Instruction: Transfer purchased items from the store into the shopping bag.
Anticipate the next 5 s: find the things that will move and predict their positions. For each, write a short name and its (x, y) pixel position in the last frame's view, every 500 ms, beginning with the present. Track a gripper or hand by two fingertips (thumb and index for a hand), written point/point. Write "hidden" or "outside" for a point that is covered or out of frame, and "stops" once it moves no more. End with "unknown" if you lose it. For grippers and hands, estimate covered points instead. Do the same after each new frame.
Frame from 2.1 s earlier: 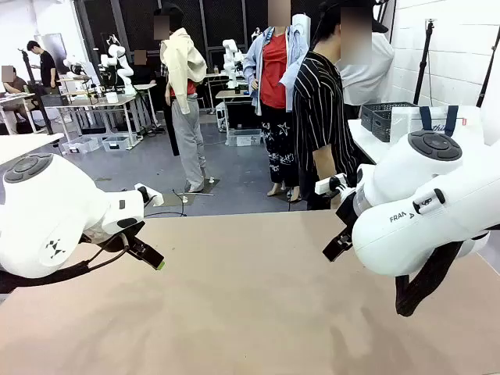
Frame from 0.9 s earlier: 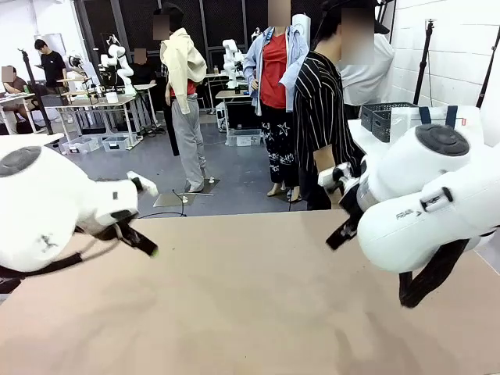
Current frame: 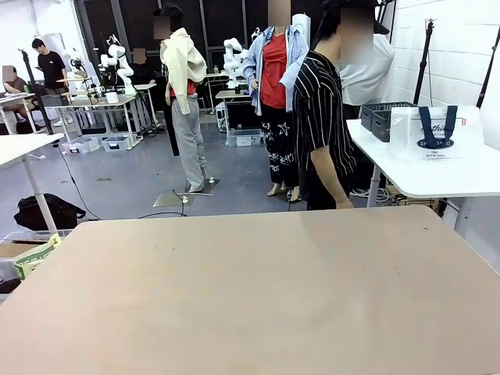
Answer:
white shopping bag with navy handles: (436, 134) (436, 134) (439, 134) (424, 122) (394, 121) (354, 128) (311, 138) (280, 162) (266, 205) (253, 248) (255, 257)
hand on the left: (355, 214)/(352, 223) (387, 138)/(389, 141) (401, 128)/(409, 128) (388, 121)/(397, 120) (352, 120)/(361, 118) (309, 124)/(318, 123) (273, 130)/(279, 129) (252, 142)/(257, 141) (248, 164)/(257, 165) (245, 186)/(258, 188) (244, 189)/(253, 198)
hand on the right: outside outside outside outside (340, 185)/(344, 189) (327, 187)/(330, 192) (316, 197)/(320, 202) (316, 207)/(320, 211) (317, 211)/(322, 215) (319, 214)/(324, 219) outside

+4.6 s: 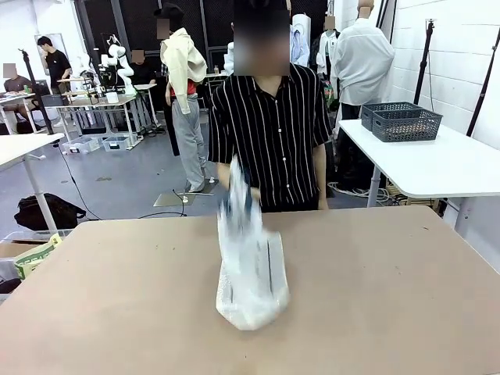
white shopping bag with navy handles: (250, 256) (256, 257) (262, 258) (267, 260) stops
hand on the left: (244, 190)/(258, 193) (244, 188)/(252, 199) (245, 187)/(246, 205) (237, 191)/(237, 208) outside outside outside outside (355, 169)/(360, 177) outside outside
robot's left gripper: outside outside outside (103, 130)/(79, 131) (101, 130)/(77, 131) (178, 134)/(155, 138) (240, 148)/(218, 151) (273, 161)/(248, 162) (276, 160)/(249, 159) (294, 178)/(265, 175) (299, 190)/(269, 185)
robot's right gripper: outside outside outside (424, 117)/(392, 109) (430, 118)/(398, 111) (379, 158)/(348, 154) (339, 200)/(310, 198) (339, 214)/(310, 213) (336, 215)/(308, 214) (330, 228)/(301, 228) (326, 225)/(297, 224)

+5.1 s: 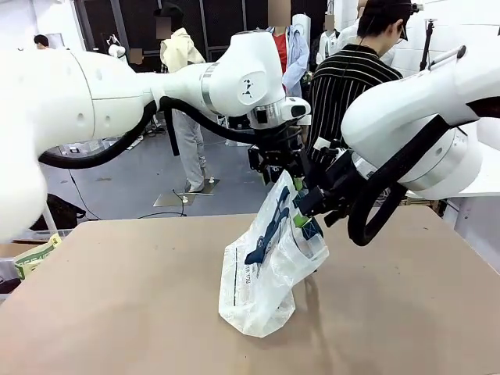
white shopping bag with navy handles: (268, 260) (268, 260) (268, 260) (268, 260) (269, 257) (259, 252) (240, 246) (224, 243) (221, 247) (218, 250) (216, 252)
dark grey plastic basket: hidden hidden hidden hidden hidden hidden hidden (320, 159) (318, 174) (316, 188) (316, 204)
robot's left gripper: (300, 190)/(270, 184) (293, 187)/(264, 182) (289, 189)/(260, 183) (284, 193)/(263, 189) (275, 193)/(268, 192) (252, 182)/(252, 182) (182, 179)/(181, 179) (148, 209)/(148, 209) (172, 189)/(171, 189) (180, 198)/(179, 198) (176, 198)/(176, 198)
robot's right gripper: (326, 225)/(297, 223) (325, 226)/(296, 225) (326, 229)/(297, 228) (317, 230)/(298, 230) (308, 231)/(305, 231) (313, 227)/(312, 227) (301, 211)/(301, 211) (284, 212)/(283, 212) (266, 215)/(265, 216) (255, 225)/(254, 225) (259, 230)/(258, 230)

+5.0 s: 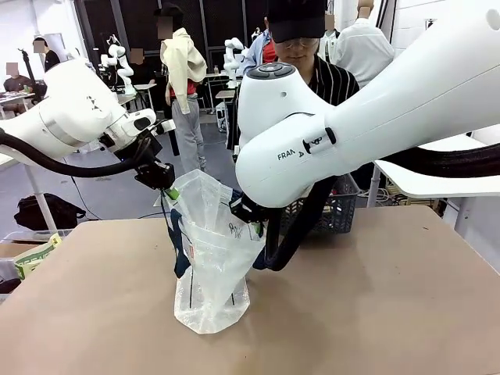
dark grey plastic basket: (316, 204) (319, 237) (320, 241) stops
brown spiral notebook: hidden (303, 234) (303, 241) (303, 241) (303, 241) (303, 241) (303, 241) (307, 218) (279, 192) (219, 184) (221, 217)
hand on the left: outside outside outside outside outside outside (302, 242)/(321, 241) (300, 219)/(309, 225) (277, 182)/(277, 195) (234, 145)/(230, 159) outside
hand on the right: outside (342, 187)/(349, 199) (343, 196)/(350, 206) (343, 196)/(350, 206) (343, 196)/(350, 206) (343, 196)/(351, 207) (344, 196)/(353, 212) (344, 196)/(355, 214) stops

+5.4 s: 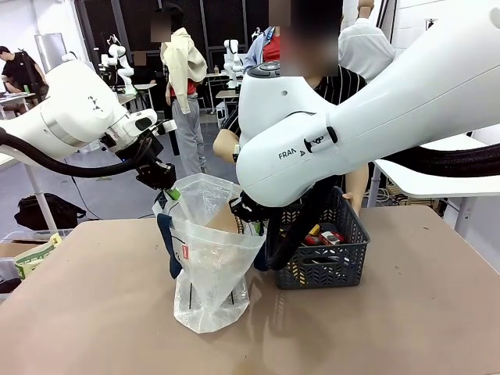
bundle of pens and markers: (305, 260) (305, 260) (305, 259) (308, 246) (312, 227) (310, 205) (277, 174) (245, 150) (221, 162) (209, 192) (215, 238)
hand on the left: outside (317, 229)/(307, 244) (320, 240)/(312, 261) (314, 228)/(308, 249) (312, 213)/(303, 229) (310, 202)/(300, 213) outside outside (221, 158)/(211, 172) (215, 201)/(202, 215) (221, 239)/(210, 252)

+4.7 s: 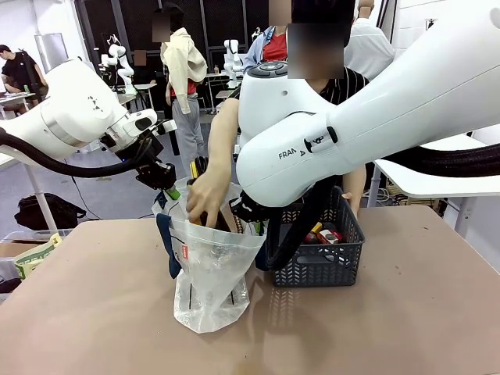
bundle of pens and markers: (207, 200) (220, 263) (222, 275) stops
hand on the left: (218, 219)/(209, 234) (223, 253)/(212, 264) (235, 203)/(223, 213) (311, 231)/(299, 238) (333, 242)/(323, 250) outside (235, 187)/(228, 198) (230, 200)/(219, 210) (237, 217)/(224, 224) (271, 224)/(259, 231) (304, 232)/(294, 239)

